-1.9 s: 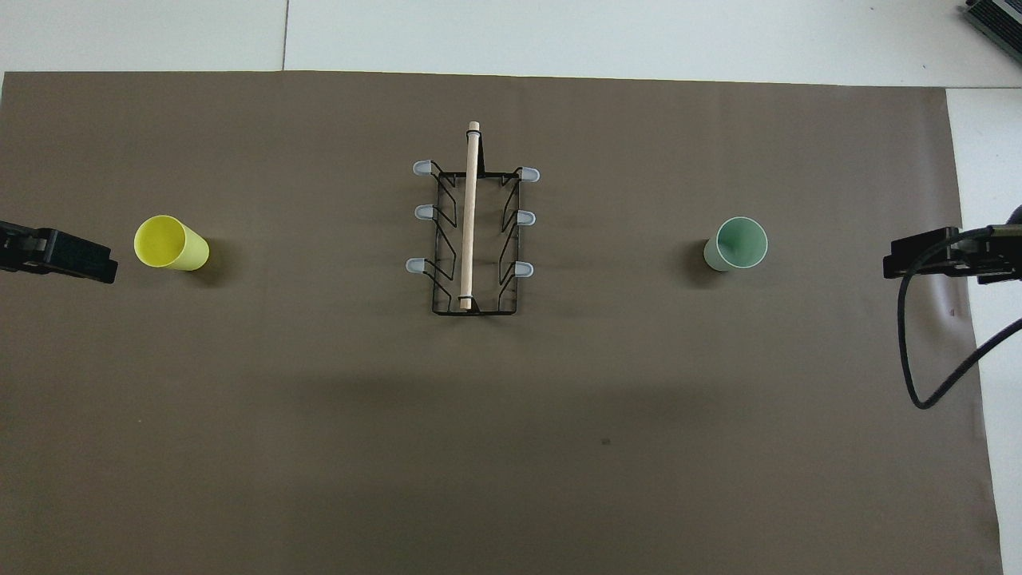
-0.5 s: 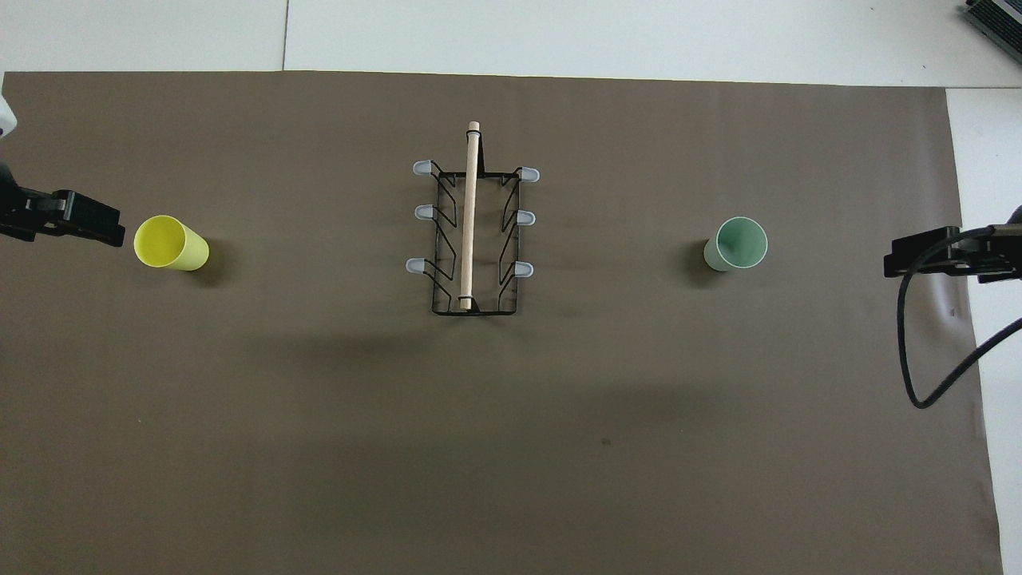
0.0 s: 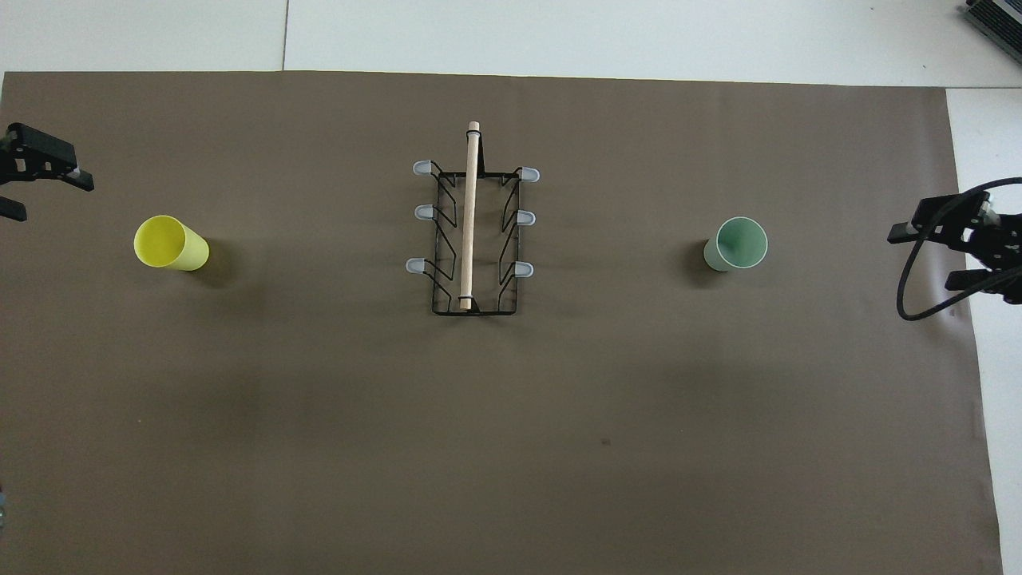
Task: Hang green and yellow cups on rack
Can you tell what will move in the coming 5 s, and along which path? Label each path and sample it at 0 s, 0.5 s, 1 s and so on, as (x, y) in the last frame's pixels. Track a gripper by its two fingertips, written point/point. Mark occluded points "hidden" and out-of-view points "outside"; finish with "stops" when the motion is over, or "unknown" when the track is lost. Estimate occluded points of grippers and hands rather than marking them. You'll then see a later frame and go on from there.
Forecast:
yellow cup: (171, 243) (171, 243) (171, 243) (171, 243) (171, 243) (171, 243) (171, 243) (171, 243) (171, 243) (163, 239) (135, 228)
pale green cup: (736, 244) (736, 244) (736, 244) (736, 244) (736, 244) (736, 244) (736, 244) (736, 244) (736, 244) (734, 238) (748, 219)
robot's left gripper: (85, 183)/(22, 212) (85, 177)/(51, 232) (90, 193)/(84, 255) (102, 220)/(114, 276) (129, 234)/(154, 281) (148, 240)/(179, 284) (152, 238)/(190, 279) (157, 227)/(200, 263) (167, 224)/(210, 258) (172, 223)/(202, 248) (144, 205)/(178, 233)
robot's right gripper: (950, 278)/(895, 235) (896, 269)/(880, 209) (829, 269)/(841, 205) (806, 293)/(814, 235) (773, 280)/(782, 225) (753, 278)/(763, 225) (738, 272)/(749, 219) (729, 273)/(739, 221) (723, 269)/(733, 223) (720, 258)/(725, 217) (736, 237)/(735, 192)

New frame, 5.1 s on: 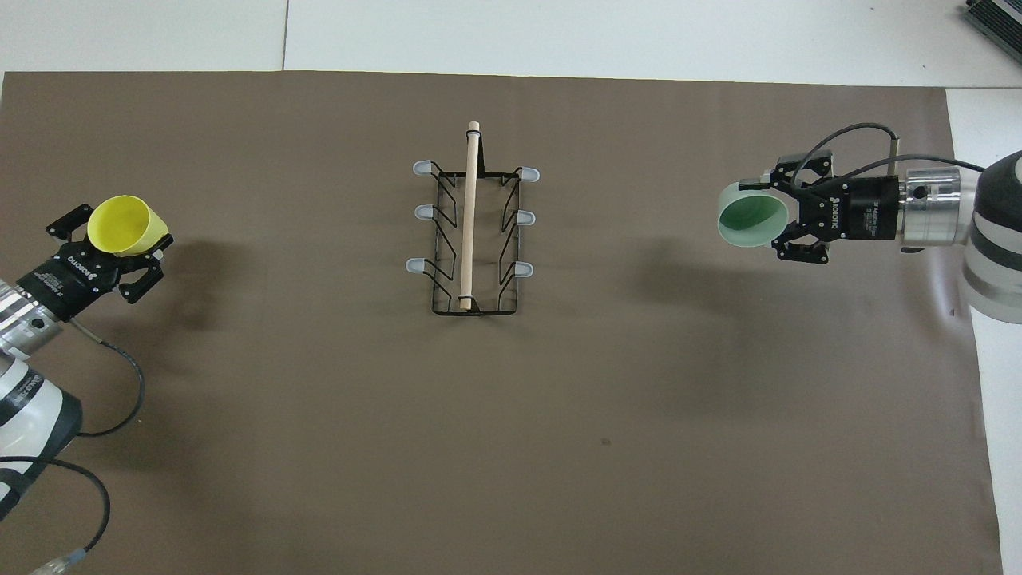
yellow cup: (128, 225) (89, 226) (63, 226) (59, 231) (67, 232) (87, 228) (139, 228) (195, 229) (220, 230) hidden hidden
pale green cup: (752, 214) (750, 206) (748, 198) (729, 200) (681, 219) (620, 245) (559, 266) (545, 259) (531, 261) (522, 264) (522, 264)
robot's left gripper: (129, 205)/(163, 234) (100, 199)/(130, 239) (72, 189)/(88, 239) (74, 196)/(72, 248) (42, 195)/(25, 247) (90, 188)/(62, 238) (127, 189)/(95, 237) (189, 191)/(152, 236) (230, 202)/(195, 245) (267, 209)/(231, 249) (306, 217)/(275, 258)
robot's right gripper: (743, 230)/(740, 187) (740, 215)/(732, 190) (746, 195)/(735, 198) (737, 190)/(728, 210) (677, 202)/(664, 236) (615, 226)/(590, 260) (570, 247)/(540, 281) (558, 238)/(527, 273) (546, 237)/(516, 272) (529, 242)/(500, 278) (531, 244)/(502, 279)

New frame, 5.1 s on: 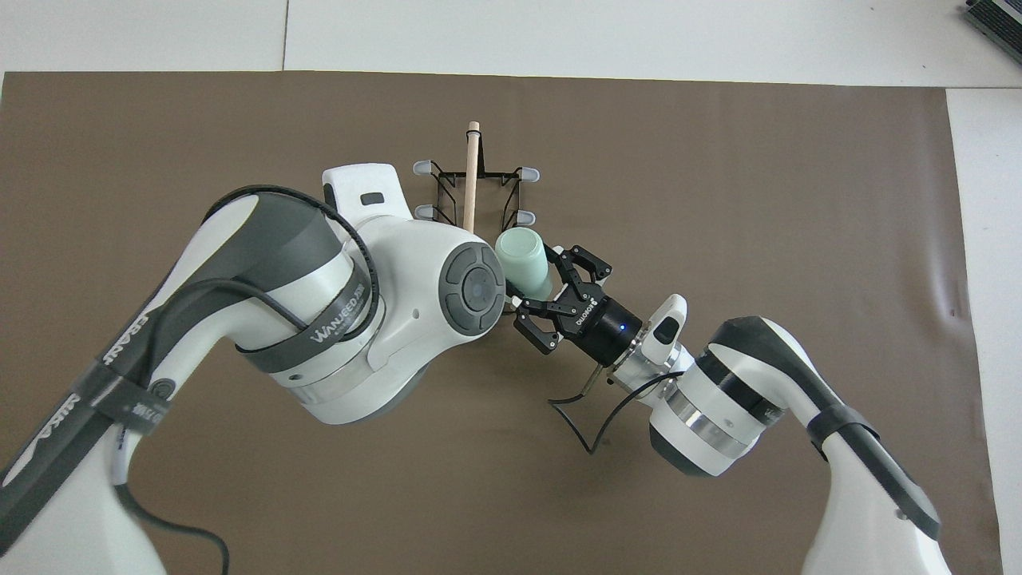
yellow cup: hidden hidden hidden (378, 246) (388, 249) (408, 258) (418, 268) (419, 269) hidden (420, 270) (420, 270)
robot's left gripper: (312, 217)/(282, 258) (341, 215)/(317, 256) (360, 217)/(338, 259) (379, 223)/(358, 264) (394, 223)/(372, 264) (408, 230)/(386, 271) (422, 225)/(390, 283) (422, 221)/(390, 280) (376, 216)/(342, 281) (290, 193)/(248, 257) (201, 192)/(138, 249)
robot's right gripper: (531, 244)/(502, 279) (542, 239)/(503, 286) (593, 216)/(549, 263) (686, 190)/(647, 245) (771, 187)/(741, 246) (817, 195)/(789, 251) (854, 198)/(813, 241) (841, 214)/(774, 236) (910, 262)/(827, 260) (1005, 290)/(915, 276) (1002, 285)/(910, 277)

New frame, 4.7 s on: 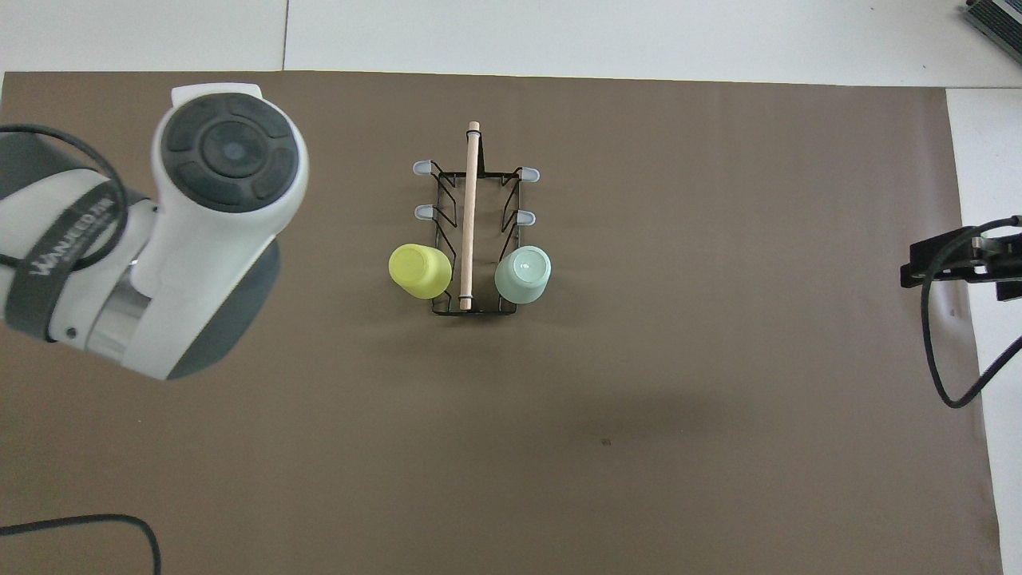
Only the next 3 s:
robot's left gripper: (261, 186)/(213, 249) (141, 203)/(65, 248) (60, 220)/outside (96, 239)/(1, 243) (107, 257)/(13, 258) (108, 264)/(14, 265) (118, 281)/(27, 280)

